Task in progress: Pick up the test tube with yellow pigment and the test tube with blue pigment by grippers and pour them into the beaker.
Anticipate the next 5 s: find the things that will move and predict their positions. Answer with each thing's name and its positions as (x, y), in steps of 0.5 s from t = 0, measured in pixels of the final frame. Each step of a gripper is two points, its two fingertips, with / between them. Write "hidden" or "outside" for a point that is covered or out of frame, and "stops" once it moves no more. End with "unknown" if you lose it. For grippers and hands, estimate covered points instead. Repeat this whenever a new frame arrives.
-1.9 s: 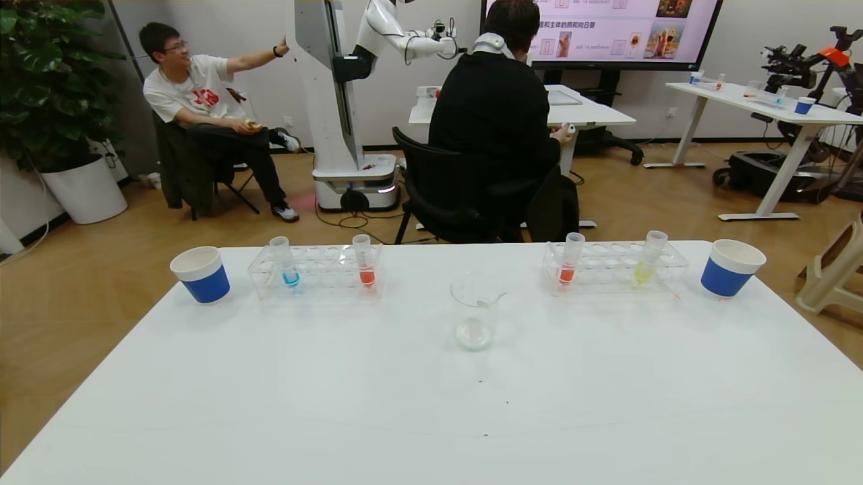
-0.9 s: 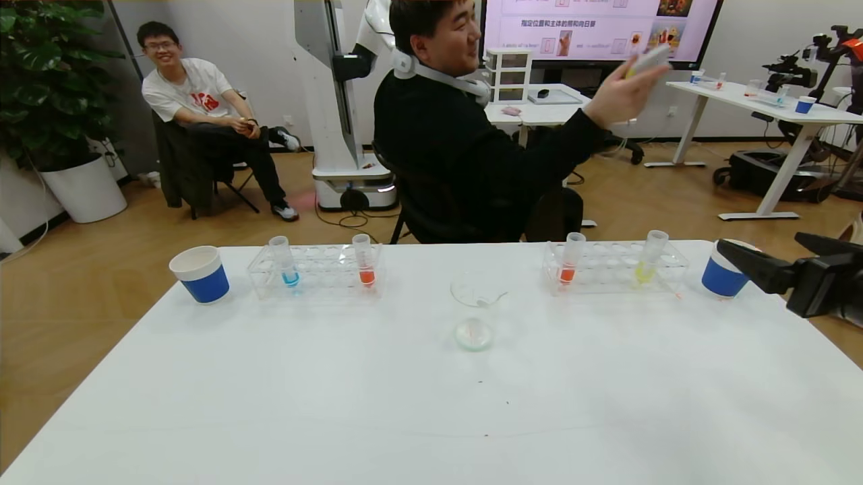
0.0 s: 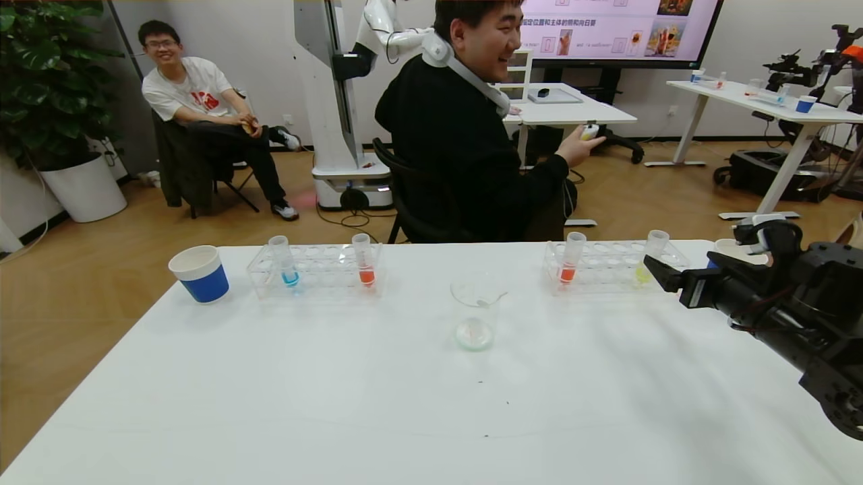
test tube with yellow pigment: (650, 259) (650, 259) (650, 259) (650, 259) (650, 257) (655, 242) (657, 218) (627, 204) (563, 204) (515, 208) (499, 224)
right gripper: (645, 257)/(708, 253) (631, 261)/(689, 258) (633, 252)/(679, 251) (636, 243)/(669, 242) (637, 234)/(663, 234) (640, 220)/(667, 220) (643, 195)/(672, 195) (610, 186)/(638, 181) (543, 195)/(567, 180) (493, 210)/(510, 188) (476, 232)/(485, 206)

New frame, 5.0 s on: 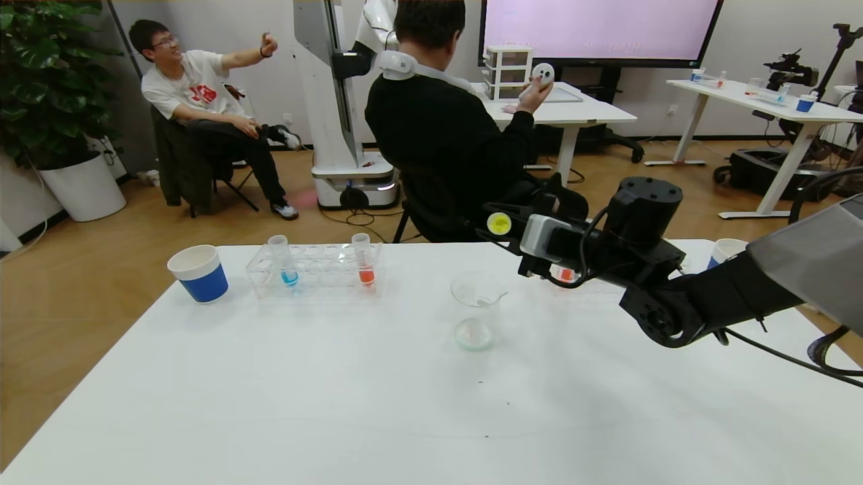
test tube with yellow pigment: (499, 224) (487, 230) (491, 229) (495, 225) (492, 225) (489, 228) (489, 229) (485, 234) (496, 211) (544, 183) (614, 184)
right gripper: (476, 232)/(485, 206) (464, 239)/(471, 214) (469, 243)/(473, 218) (473, 238)/(478, 216) (470, 240)/(472, 219) (468, 244)/(467, 223) (469, 247)/(468, 228) (465, 254)/(465, 236) (473, 225)/(480, 202) (521, 185)/(537, 162) (595, 174)/(615, 159)

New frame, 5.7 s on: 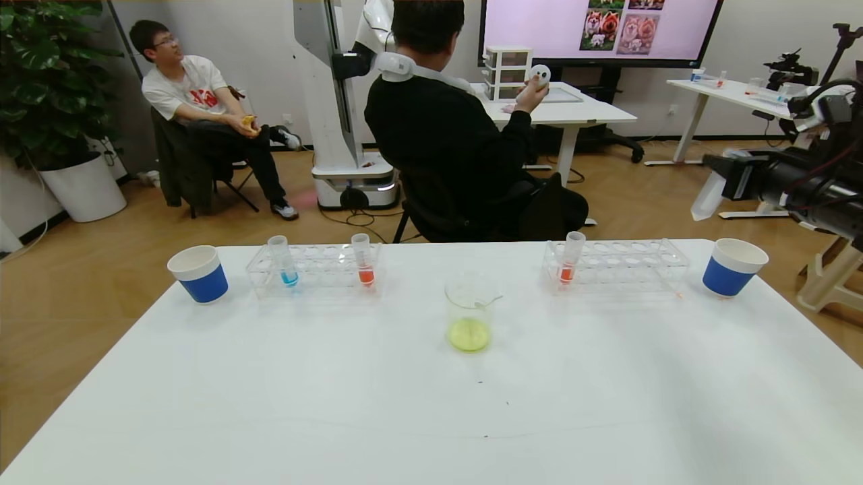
test tube with yellow pigment: (717, 185) (754, 181) (761, 196) (753, 220) (740, 242) (728, 260) stops
right gripper: (704, 159)/(729, 155) (739, 158)/(764, 154) (747, 173)/(771, 171) (740, 197)/(766, 197) (732, 215)/(756, 214) (708, 216)/(773, 214) (655, 191)/(720, 185) (682, 131)/(757, 123) outside outside outside

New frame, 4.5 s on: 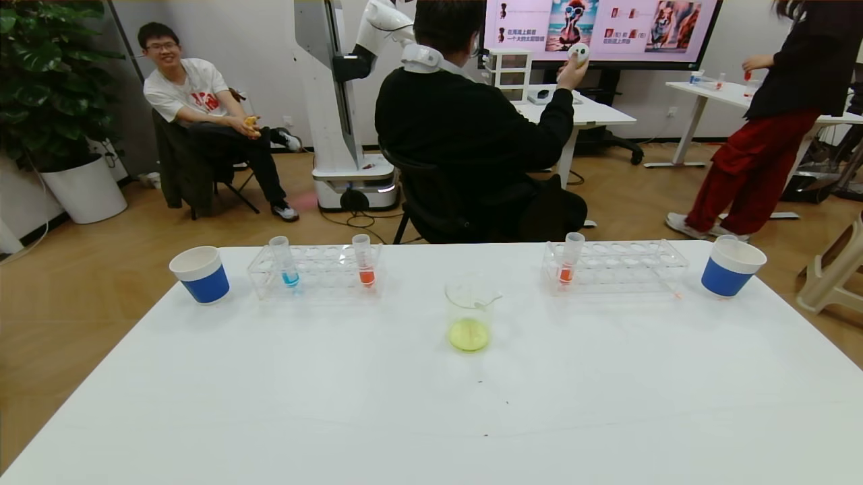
left gripper: outside outside outside outside outside (55, 274)/(110, 285) (153, 227)/(236, 234) (221, 266)/(288, 266) (244, 256)/(307, 254) (250, 248)/(311, 245) (254, 245)/(312, 242)

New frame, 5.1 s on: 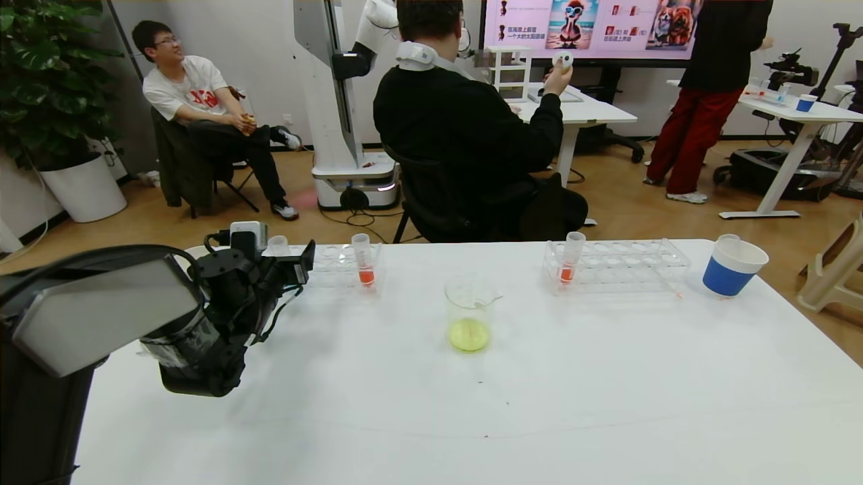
test tube with blue pigment: (285, 264) (282, 249) (279, 234) (299, 219) (352, 201) (415, 200) (452, 220) (461, 237) stops
left gripper: (255, 244)/(313, 241) (260, 230)/(302, 229) (265, 217)/(291, 216) (288, 200)/(309, 202) (345, 176)/(368, 183) (414, 177)/(435, 195) (459, 205)/(473, 230) (477, 227)/(482, 250) (477, 231)/(479, 252) stops

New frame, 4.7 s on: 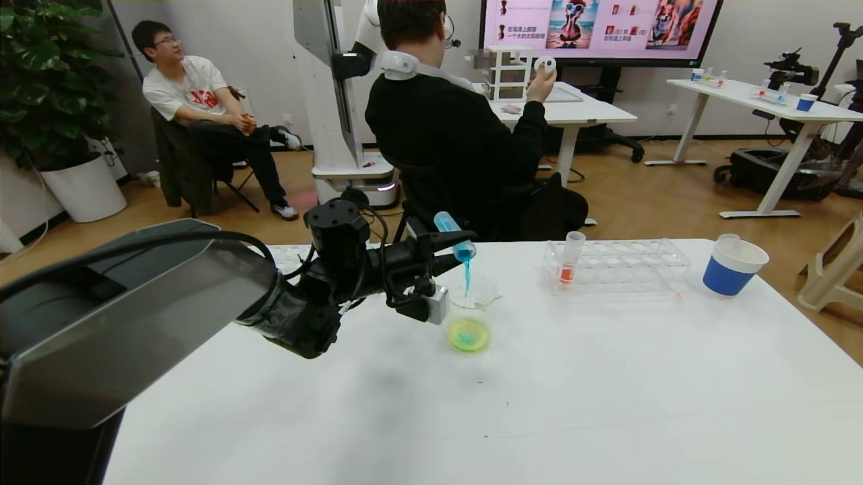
test tube with blue pigment: (456, 236) (453, 232) (446, 221) (439, 209) (422, 197) hidden hidden hidden (174, 220) (186, 227) (195, 247)
left gripper: (475, 233)/(475, 252) (473, 233)/(472, 249) (460, 215)/(465, 233) (446, 195)/(457, 215) (417, 178)/(438, 194) (378, 180)/(403, 182) (349, 179)/(375, 180) (267, 187)/(291, 187) (184, 196)/(207, 195) (173, 208)/(196, 205) (184, 227)/(208, 225)

